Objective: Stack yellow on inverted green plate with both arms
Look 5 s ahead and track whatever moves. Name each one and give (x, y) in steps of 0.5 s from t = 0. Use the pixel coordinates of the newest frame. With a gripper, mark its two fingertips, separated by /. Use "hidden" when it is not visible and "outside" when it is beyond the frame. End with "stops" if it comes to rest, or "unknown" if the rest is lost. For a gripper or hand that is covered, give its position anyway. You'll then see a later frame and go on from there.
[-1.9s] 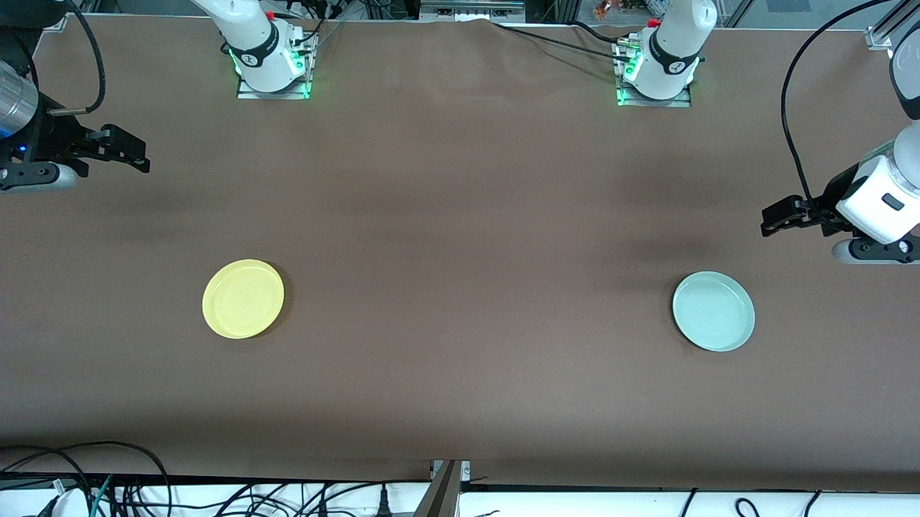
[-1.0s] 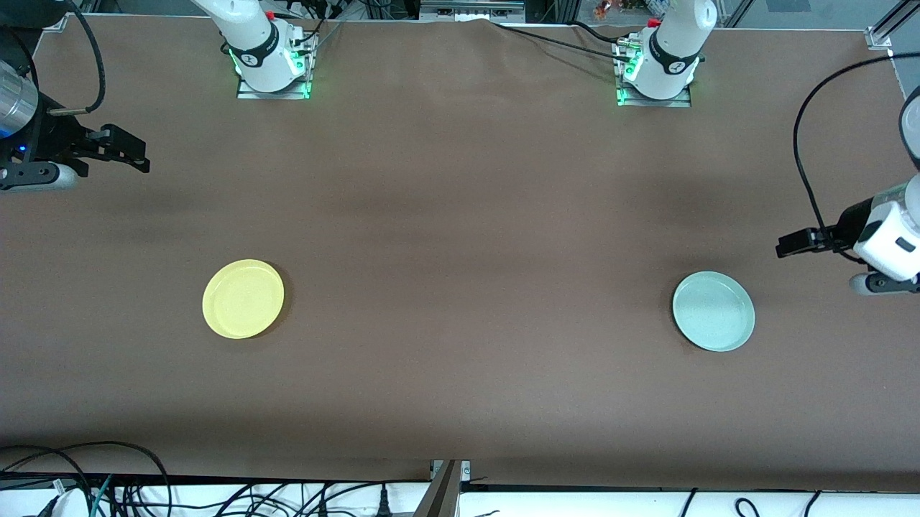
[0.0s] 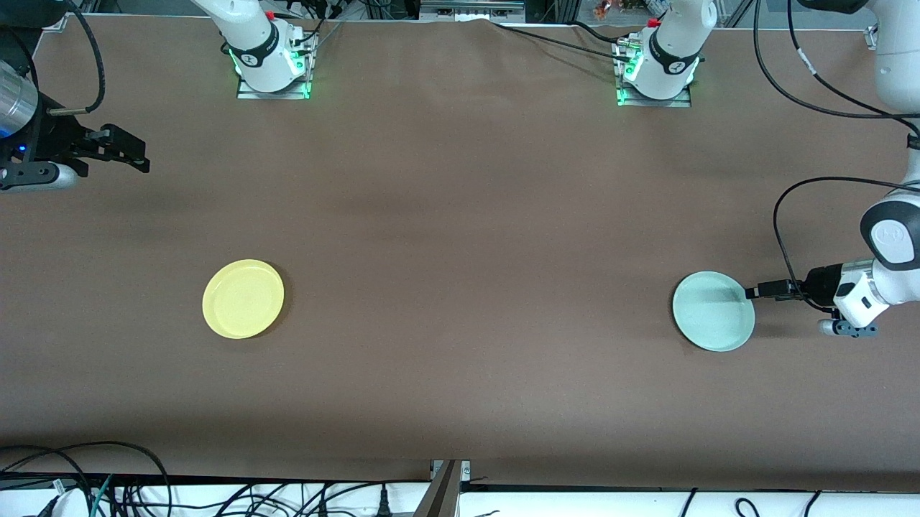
pale green plate: (713, 310) (713, 310) (713, 310) (710, 311) (706, 311) (684, 317) (648, 328) (612, 337) (565, 333) (522, 324) (505, 302)
robot's left gripper: (747, 294)/(775, 297) (742, 295)/(767, 297) (739, 301)/(762, 303) (739, 305)/(745, 305) (741, 307)/(742, 307) (734, 328)/(735, 328) (709, 345)/(710, 345) (656, 353)/(657, 353) (595, 352)/(596, 352) (541, 323)/(541, 323) (516, 291)/(516, 291)

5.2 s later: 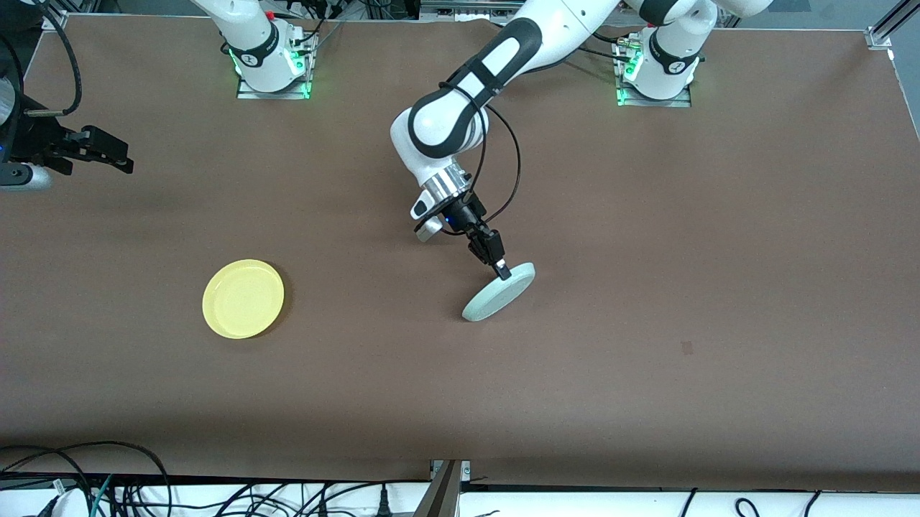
pale green plate: (499, 292) (490, 280) (483, 269) stops
yellow plate: (243, 299) (243, 299) (243, 299) (243, 299) (243, 299) (243, 299) (243, 299) (243, 299) (245, 299) (266, 298) (337, 290)
robot's left gripper: (508, 278)/(509, 278) (489, 259)/(494, 257) (458, 229)/(480, 229) (434, 212)/(467, 215) (467, 245)/(512, 243) (601, 295)/(653, 284) (744, 294)/(797, 282) (806, 267)/(864, 265) (787, 229)/(841, 229) (782, 226)/(835, 225) (778, 226)/(831, 225)
robot's right gripper: (72, 169)/(128, 168) (72, 169)/(128, 168) (70, 169)/(126, 168) (70, 169)/(126, 168) (68, 169)/(123, 169) (93, 217)/(142, 219) (149, 289)/(190, 291) (190, 301)/(216, 302) (208, 304)/(210, 304) (217, 297)/(218, 297) (307, 282)/(308, 283)

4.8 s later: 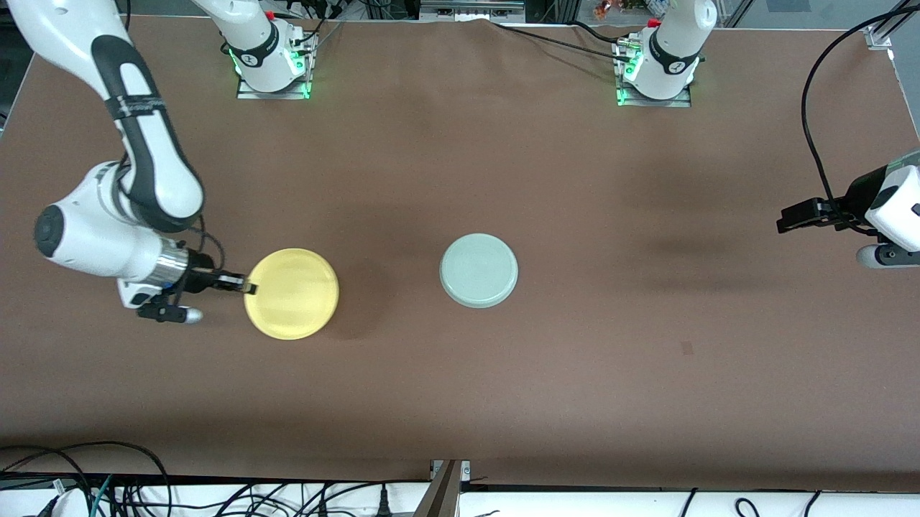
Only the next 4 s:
yellow plate: (292, 294) (399, 284) (470, 275) (483, 269) stops
robot's right gripper: (254, 289)/(255, 289) (389, 272)/(390, 273) (434, 270)/(435, 270) (447, 263)/(450, 264) (416, 276)/(444, 279) (336, 258)/(376, 263) (208, 215)/(256, 216) (76, 191)/(133, 189) unknown

